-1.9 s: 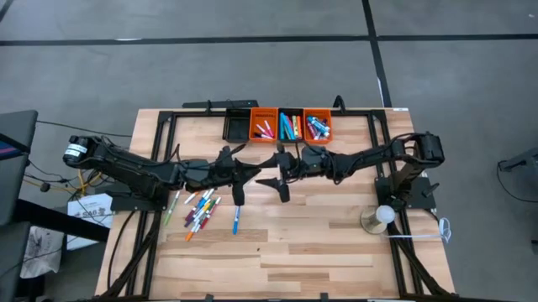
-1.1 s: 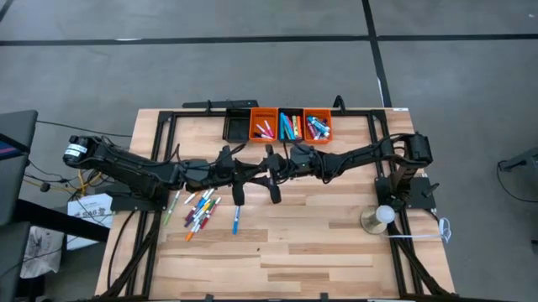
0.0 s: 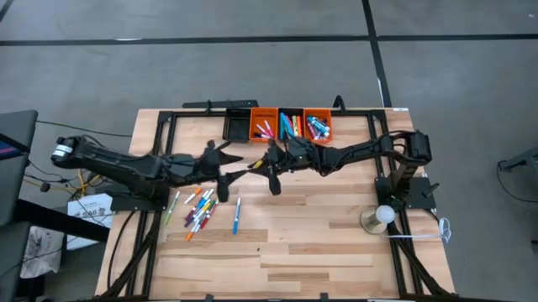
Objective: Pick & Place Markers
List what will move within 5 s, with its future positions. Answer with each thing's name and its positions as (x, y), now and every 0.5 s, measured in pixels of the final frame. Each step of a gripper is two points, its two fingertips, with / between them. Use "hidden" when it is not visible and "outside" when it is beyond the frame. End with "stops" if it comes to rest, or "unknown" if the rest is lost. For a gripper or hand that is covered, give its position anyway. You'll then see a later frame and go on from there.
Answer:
yellow-capped white marker: (254, 166) (264, 125) (273, 117) (265, 126) stops
robot's left gripper: (244, 159)/(247, 171) (230, 177)/(234, 187) (225, 173)/(231, 182) (224, 177)/(229, 185) (220, 179)/(225, 187) (207, 180)/(214, 187) (198, 186)/(204, 192) (195, 191)/(200, 194) (195, 192)/(197, 193) (202, 183)/(203, 185) (205, 178)/(207, 179)
robot's right gripper: (248, 169)/(248, 167) (260, 129)/(261, 127) (269, 119)/(270, 119) (264, 125)/(266, 123) (262, 131)/(265, 125) (258, 135)/(261, 128) (264, 165)/(264, 157) (275, 194)/(275, 186) (269, 206)/(269, 198) (258, 207)/(258, 200) (256, 207)/(257, 202)

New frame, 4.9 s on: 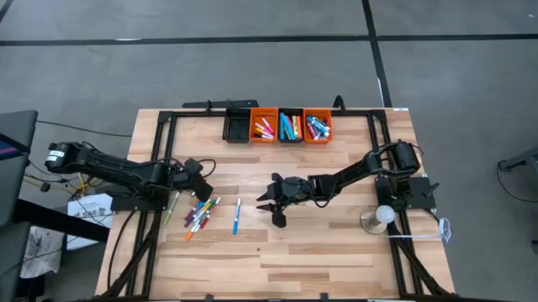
orange-capped white marker: (198, 188) hidden (231, 183) (234, 185) (237, 188) (239, 189) (240, 189) (251, 161) (263, 134) (268, 123) (268, 124)
robot's left gripper: (204, 179)/(205, 181) (225, 173)/(226, 175) (238, 179)/(239, 181) (245, 185)/(246, 187) (245, 185)/(246, 187) (245, 184)/(246, 187) (245, 183)/(246, 192) (228, 170)/(232, 181) (227, 178)/(230, 187) stops
robot's right gripper: (256, 207)/(257, 202) (256, 207)/(256, 201) (251, 208)/(250, 198) (242, 202)/(242, 190) (238, 197)/(238, 185) (238, 189)/(238, 187) (239, 189)/(239, 188) (244, 173)/(244, 172) (258, 128)/(259, 127) (267, 126)/(268, 124) (267, 129)/(270, 125)

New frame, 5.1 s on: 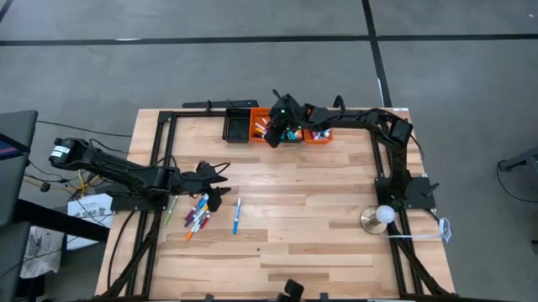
blue-capped white marker: (204, 199) (204, 199) (204, 199) (204, 199) (204, 199) (204, 199) (205, 198) (208, 195) (210, 192) hidden (245, 190)
magenta-capped marker: (196, 206) (196, 206) (196, 206) (196, 206) (196, 206) (196, 206) (194, 205) (184, 201) (176, 197) stops
robot's left gripper: (228, 180)/(231, 189) (222, 184)/(226, 192) (224, 182)/(228, 191) (223, 179)/(229, 187) (211, 190)/(218, 196) (209, 188)/(216, 194) (210, 190)/(214, 194) (213, 189)/(214, 190) (222, 181)/(223, 182) (242, 176)/(243, 177) (254, 190)/(254, 191)
robot's right gripper: (266, 130)/(270, 125) (262, 130)/(268, 121) (268, 128)/(273, 118) (276, 166)/(278, 154) (274, 185)/(274, 171) (274, 185)/(274, 171) (274, 185)/(274, 171) (274, 185)/(274, 171) (274, 185)/(274, 171) (269, 189)/(269, 176) (255, 198)/(252, 185)

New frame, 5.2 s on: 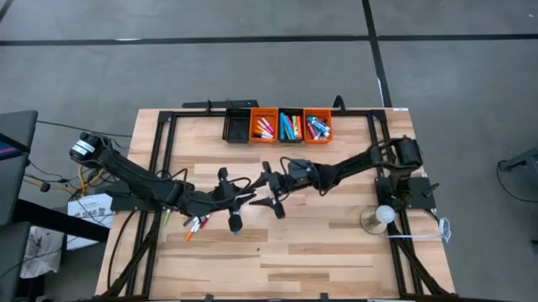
blue-capped white marker: (247, 195) (248, 194) (248, 197) (249, 189) (258, 143) (264, 124) (265, 122) (265, 125) (264, 128) stops
robot's left gripper: (256, 192)/(257, 193) (257, 192)/(258, 194) (258, 197)/(259, 200) (252, 196)/(253, 208) (233, 192)/(235, 203) (228, 182)/(231, 191) (222, 184)/(226, 193) (221, 186)/(225, 193) (220, 188)/(224, 195) (219, 190)/(223, 195) (219, 195)/(223, 200)
robot's right gripper: (249, 204)/(246, 191) (247, 204)/(245, 194) (245, 204)/(245, 202) (244, 200)/(244, 198) (250, 149)/(250, 147) (266, 123)/(266, 122) (262, 131)/(263, 129) (262, 131)/(264, 127) (258, 135)/(261, 126) (261, 123)/(264, 112) (280, 154)/(281, 141)

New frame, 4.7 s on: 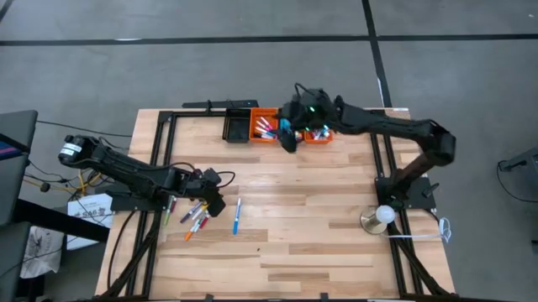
robot's left gripper: (219, 191)/(223, 196) (218, 201)/(221, 206) (212, 216)/(216, 219) (228, 231)/(230, 236) (245, 256)/(246, 262) (252, 267)/(253, 272) (213, 239)/(216, 241) (207, 217)/(209, 218) (201, 214)/(202, 214) stops
robot's right gripper: (269, 131)/(272, 118) (281, 168)/(281, 154) (272, 187)/(271, 173) (273, 194)/(271, 180) (274, 197)/(272, 184) (274, 203)/(272, 189) stops

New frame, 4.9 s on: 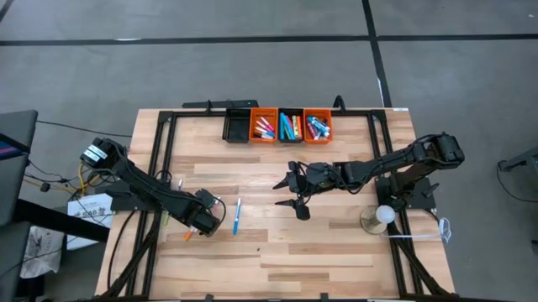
yellow-capped white marker: hidden hidden hidden hidden hidden hidden hidden (206, 201) (220, 202) (234, 203) (245, 204)
robot's left gripper: (201, 214)/(201, 214) (202, 211)/(202, 212) (202, 209)/(203, 210) (195, 209)/(199, 212) (196, 210)/(199, 213) (198, 210)/(200, 212) (201, 209)/(202, 210) (205, 202)/(207, 203) (229, 192)/(230, 194) (246, 200)/(246, 202) (250, 202)/(251, 205)
robot's right gripper: (275, 204)/(273, 190) (275, 204)/(273, 190) (275, 204)/(273, 190) (275, 204)/(273, 190) (275, 204)/(273, 190) (275, 204)/(273, 190) (273, 205)/(271, 192) (259, 210)/(257, 197) (251, 206)/(250, 193) stops

